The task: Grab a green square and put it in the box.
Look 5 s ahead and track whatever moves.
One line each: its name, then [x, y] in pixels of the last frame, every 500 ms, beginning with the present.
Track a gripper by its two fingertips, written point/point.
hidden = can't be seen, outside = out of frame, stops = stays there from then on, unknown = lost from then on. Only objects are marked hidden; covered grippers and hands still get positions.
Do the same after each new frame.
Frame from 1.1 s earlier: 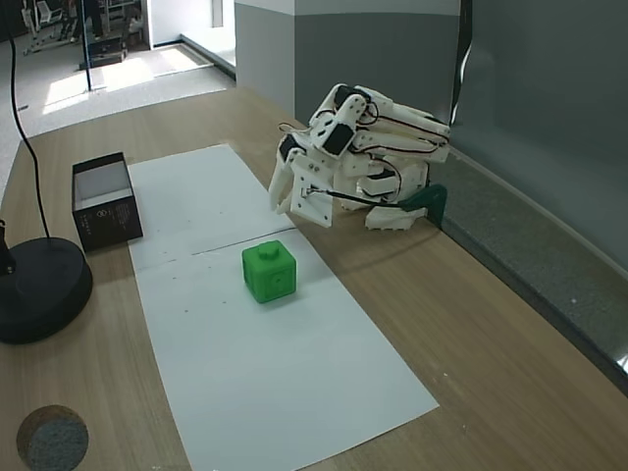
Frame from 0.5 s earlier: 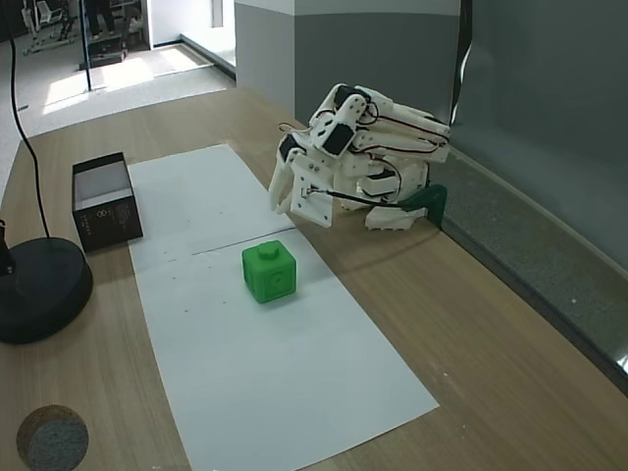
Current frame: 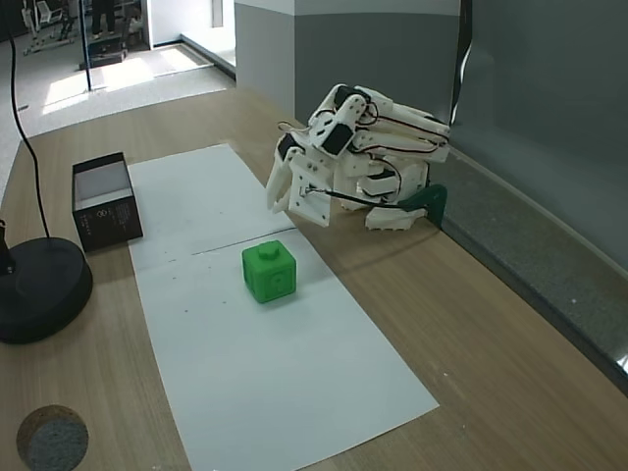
green cube: [269, 272] [269, 272] [269, 272] [269, 272] [269, 272] [270, 271] [265, 259] [198, 210] [130, 161] [99, 151] [100, 173]
gripper: [274, 213]/[274, 212] [245, 174]/[239, 168] [280, 171]/[245, 170] [290, 229]/[249, 261] [305, 242]/[268, 282] [291, 254]/[251, 294] [290, 262]/[271, 280] [204, 177]/[175, 176] [111, 127]/[92, 112] [102, 166]/[84, 153] [106, 178]/[75, 157]

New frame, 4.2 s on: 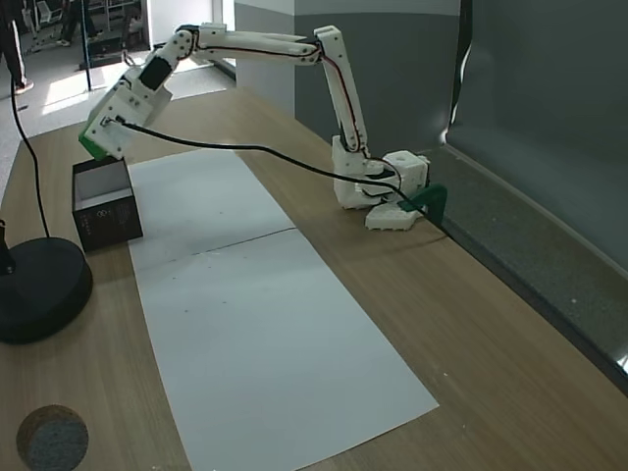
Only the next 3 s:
green cube: [99, 138] [100, 161] [100, 184] [101, 202] stops
gripper: [103, 147]/[85, 133] [104, 179]/[86, 166] [112, 176]/[92, 164] [209, 44]/[209, 44] [284, 65]/[284, 65] [233, 147]/[233, 147] [263, 214]/[263, 214]

